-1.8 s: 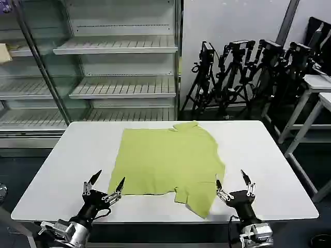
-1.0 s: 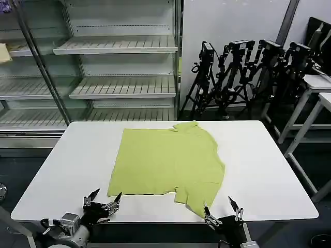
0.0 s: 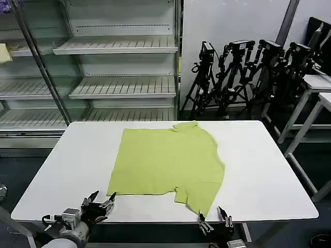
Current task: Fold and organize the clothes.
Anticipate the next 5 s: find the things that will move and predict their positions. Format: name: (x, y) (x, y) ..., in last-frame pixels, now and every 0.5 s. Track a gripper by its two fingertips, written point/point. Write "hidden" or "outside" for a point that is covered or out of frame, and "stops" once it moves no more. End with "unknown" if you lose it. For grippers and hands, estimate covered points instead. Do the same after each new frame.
lime green T-shirt: (170, 163) (169, 163) (168, 162) (169, 156) (168, 151) (168, 149) (168, 149) (168, 149) (168, 149) (167, 153) (167, 160)
robot's left gripper: (107, 191)/(108, 191) (109, 192)/(109, 192) (109, 181)/(109, 181) (113, 166)/(113, 166) (117, 158)/(117, 158) (116, 155)/(116, 155) (105, 154)/(121, 155) (105, 162)/(121, 165) (115, 167)/(115, 167) (114, 169)/(114, 169) (115, 182)/(116, 182)
robot's right gripper: (209, 208)/(209, 208) (208, 209)/(208, 209) (210, 193)/(210, 193) (210, 168)/(210, 168) (207, 147)/(207, 147) (205, 144)/(205, 144) (201, 149)/(217, 144) (207, 163)/(222, 159) (214, 168)/(214, 168) (215, 171)/(215, 171) (217, 181)/(217, 181)

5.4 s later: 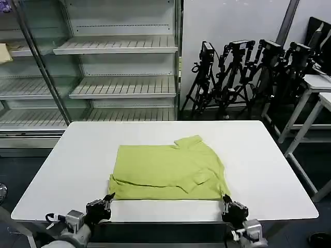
lime green T-shirt: (169, 171) (171, 179) (171, 179) (170, 179) (168, 178) (167, 178) stops
robot's left gripper: (113, 193)/(114, 193) (101, 199)/(120, 204) (99, 180)/(118, 185) (108, 160)/(124, 165) (108, 149)/(123, 153) (106, 147)/(121, 150) (114, 148)/(114, 149) stops
robot's right gripper: (223, 194)/(223, 194) (219, 206)/(240, 200) (220, 181)/(240, 177) (204, 148)/(221, 146) (196, 137)/(211, 135) (198, 138)/(213, 137) (205, 141)/(205, 141) (203, 143)/(203, 143) (203, 141)/(203, 141) (204, 139)/(204, 139) (205, 142)/(205, 142)

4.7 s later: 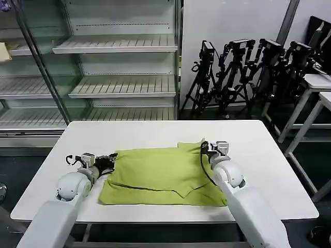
lime green T-shirt: (165, 176) (165, 178) (164, 180) (164, 183) stops
robot's left gripper: (117, 152)/(117, 152) (115, 150)/(115, 150) (115, 155)/(116, 155) (114, 162)/(114, 162) (113, 166)/(113, 166) (112, 170)/(112, 170) (111, 171)/(112, 171) (110, 172)/(110, 172) (102, 171)/(119, 175) (103, 169)/(121, 173) (106, 175)/(118, 175)
robot's right gripper: (205, 140)/(205, 140) (206, 143)/(206, 143) (208, 150)/(208, 150) (210, 160)/(210, 160) (210, 167)/(210, 167) (212, 169)/(212, 169) (213, 170)/(213, 170) (214, 173)/(214, 173) (205, 177)/(223, 174) (207, 178)/(225, 174) (212, 178)/(232, 174)

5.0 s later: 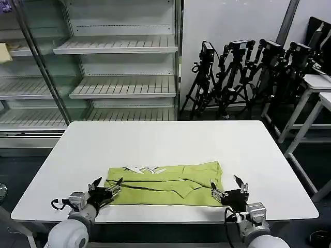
lime green T-shirt: (164, 185) (164, 185) (161, 185) (126, 184) (131, 184) (142, 185) (145, 185) stops
robot's left gripper: (106, 175)/(118, 175) (113, 180)/(114, 180) (112, 178)/(112, 178) (71, 167)/(71, 167) (97, 163)/(97, 163) (135, 171)/(135, 171) (151, 170)/(152, 170) (161, 171)/(161, 171) (155, 168)/(172, 173) (156, 159)/(174, 163) (118, 159)/(136, 162)
robot's right gripper: (212, 178)/(232, 174) (212, 180)/(232, 175) (211, 181)/(231, 177) (210, 181)/(230, 177) (212, 181)/(232, 177) (216, 181)/(236, 177) (216, 180)/(236, 176) (217, 180)/(237, 176) (217, 180)/(237, 176) (221, 177)/(241, 173) (220, 171)/(241, 167)

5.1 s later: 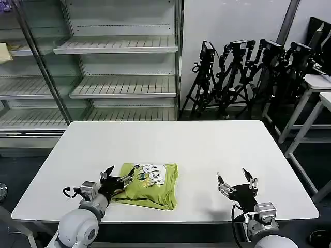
lime green T-shirt: (146, 186) (146, 186) (148, 186) (149, 186) (123, 178) (73, 163) (112, 169) (141, 172) (156, 173) stops
robot's left gripper: (116, 163)/(133, 165) (119, 174)/(128, 174) (126, 178)/(127, 178) (128, 177)/(128, 177) (108, 165)/(108, 165) (60, 145)/(60, 145) (127, 164)/(127, 164) (157, 157)/(158, 157) (160, 151)/(177, 150) (136, 136)/(154, 137) (101, 142)/(121, 145)
robot's right gripper: (220, 172)/(241, 168) (221, 172)/(242, 169) (221, 174)/(241, 170) (220, 175)/(240, 170) (218, 174)/(239, 170) (216, 173)/(237, 169) (220, 174)/(241, 170) (224, 170)/(245, 166) (233, 158)/(254, 154) (227, 150)/(248, 147) (221, 146)/(240, 143)

